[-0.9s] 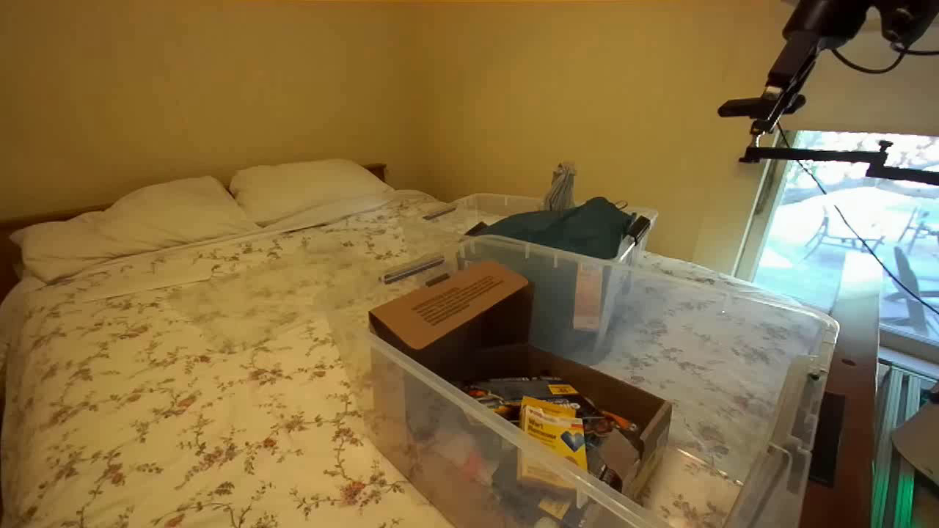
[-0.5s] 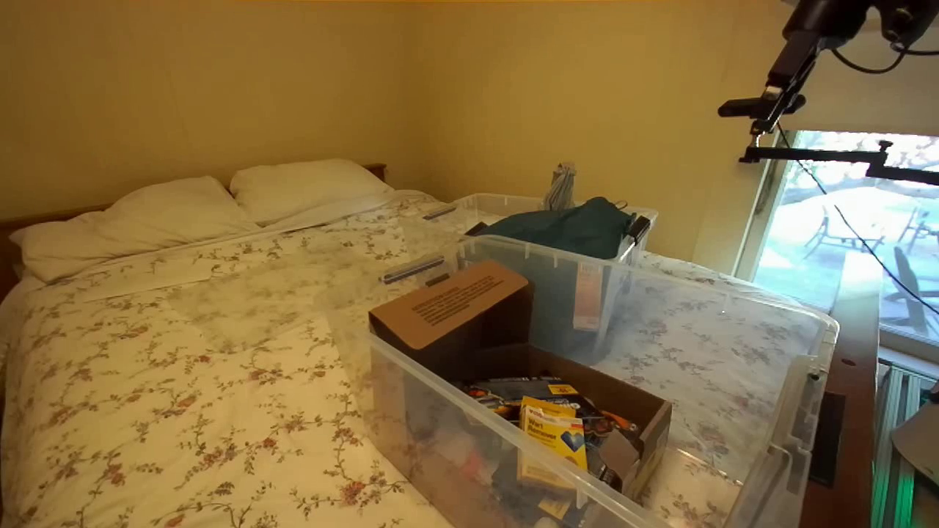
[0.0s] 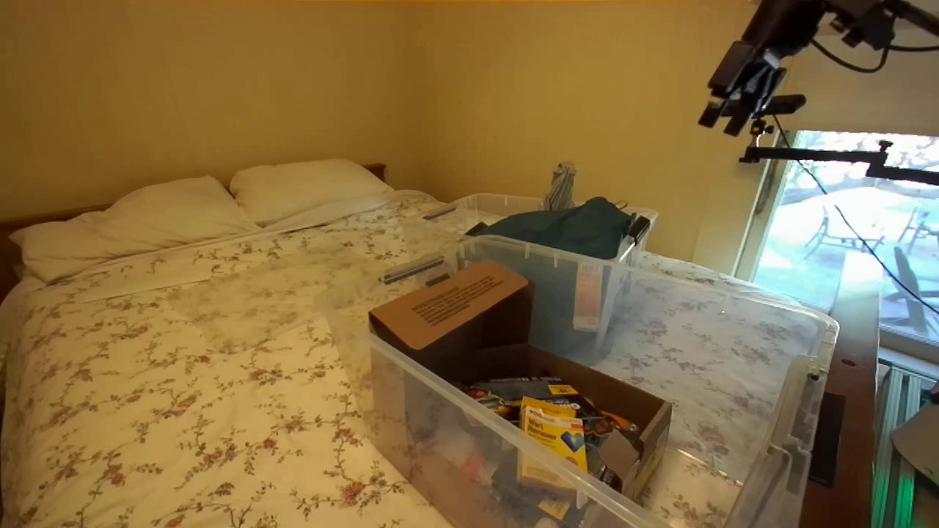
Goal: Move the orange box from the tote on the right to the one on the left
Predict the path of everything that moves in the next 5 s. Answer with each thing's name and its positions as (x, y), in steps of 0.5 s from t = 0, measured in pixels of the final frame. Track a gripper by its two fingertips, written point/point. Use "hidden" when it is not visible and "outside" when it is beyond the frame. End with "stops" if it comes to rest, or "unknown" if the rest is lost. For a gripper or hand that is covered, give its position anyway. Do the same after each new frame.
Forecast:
gripper: (728, 134)/(704, 127) (673, 147)/(638, 148) (666, 175)/(623, 178) (625, 201)/(579, 203) (622, 209)/(575, 211) (603, 230)/(561, 230) (616, 245)/(577, 253) (608, 258)/(568, 266) (611, 259)/(571, 269) (612, 276)/(573, 286) (602, 287)/(579, 292)

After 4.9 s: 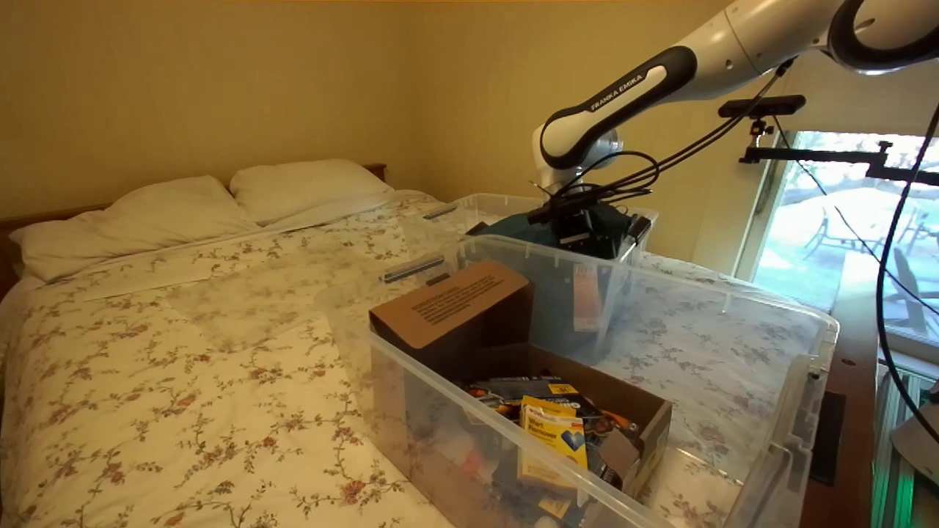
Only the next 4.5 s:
orange box: (585, 298) (587, 283) (589, 268) (591, 261) (592, 287) (588, 316) (589, 333) (597, 353) (612, 375) (621, 384)
gripper: (603, 288)/(579, 293) (585, 242)/(562, 244) (582, 186)/(557, 184) (613, 260)/(583, 264) (610, 270)/(579, 276) (598, 307)/(569, 315) (597, 312)/(571, 321) (595, 332)/(578, 344) (611, 363)/(606, 380) (615, 349)/(612, 381)

